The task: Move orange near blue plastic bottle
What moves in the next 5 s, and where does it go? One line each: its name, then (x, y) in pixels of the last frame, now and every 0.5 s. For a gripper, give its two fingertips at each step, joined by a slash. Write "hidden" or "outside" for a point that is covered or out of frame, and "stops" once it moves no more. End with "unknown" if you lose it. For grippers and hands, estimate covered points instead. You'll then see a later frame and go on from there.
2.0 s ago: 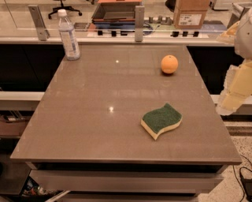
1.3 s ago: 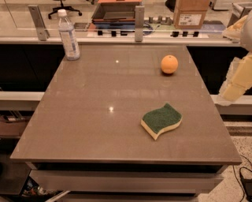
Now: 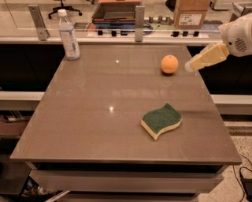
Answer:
orange: (169, 64) (169, 64) (169, 64) (169, 64) (169, 64) (169, 64) (169, 64) (168, 65) (167, 65) (167, 62) (169, 55)
robot gripper: (188, 67)/(220, 28) (176, 60)/(208, 31) (167, 59)/(198, 39) (160, 61)/(189, 44) (158, 64)/(186, 47) (157, 69)/(187, 51) (157, 68)/(181, 54) (159, 66)/(173, 57) (159, 65)/(170, 58) (159, 62)/(170, 55) (161, 55)/(171, 48)

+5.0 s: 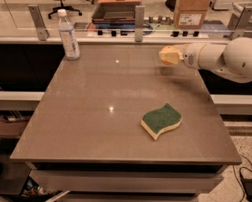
orange: (169, 55) (166, 37) (153, 22) (137, 16) (123, 20) (109, 25) (99, 35) (96, 41) (94, 48) (93, 53) (91, 53)
robot gripper: (161, 55)/(171, 48) (158, 37)/(169, 29) (144, 22)/(156, 15) (128, 16)/(140, 8) (114, 20)/(126, 13) (101, 25)/(111, 17) (91, 34)/(101, 27) (87, 41)/(98, 34) (86, 47)/(97, 41) (85, 52)/(96, 46) (82, 52)/(94, 47)

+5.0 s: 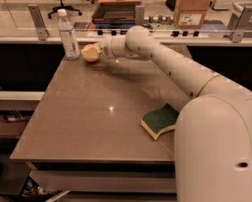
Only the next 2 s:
robot gripper: (82, 52)/(94, 47) (81, 54)/(93, 47) (79, 56)/(94, 47) (77, 59)/(96, 46) (74, 62)/(98, 45)

